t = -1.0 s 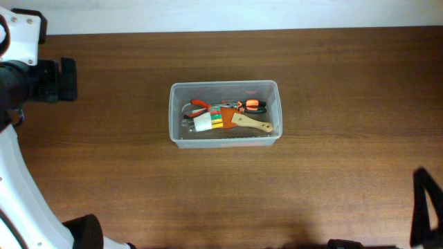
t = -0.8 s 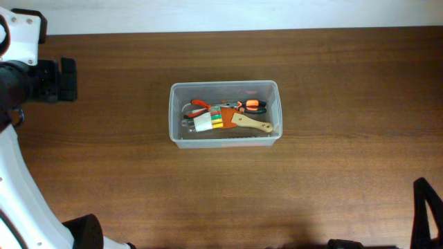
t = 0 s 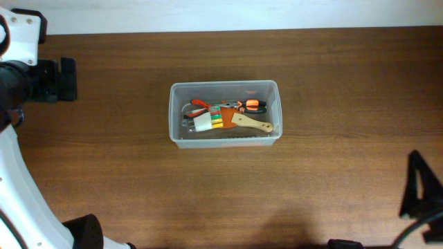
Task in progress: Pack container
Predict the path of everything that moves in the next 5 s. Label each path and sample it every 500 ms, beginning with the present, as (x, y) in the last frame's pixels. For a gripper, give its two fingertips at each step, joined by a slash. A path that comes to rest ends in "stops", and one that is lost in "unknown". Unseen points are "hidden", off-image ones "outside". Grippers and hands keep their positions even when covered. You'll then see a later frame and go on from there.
robot's left gripper: (21, 67)/(75, 71) (21, 67)/(76, 71) (21, 67)/(76, 71) (21, 67)/(76, 71) (21, 67)/(76, 71) (21, 67)/(77, 72) (74, 108)/(124, 117) (109, 157)/(147, 163) (112, 161)/(150, 166) stops
robot's right gripper: (409, 146)/outside (334, 173)/(377, 172) (316, 176)/(351, 176) (311, 182)/(344, 182) stops

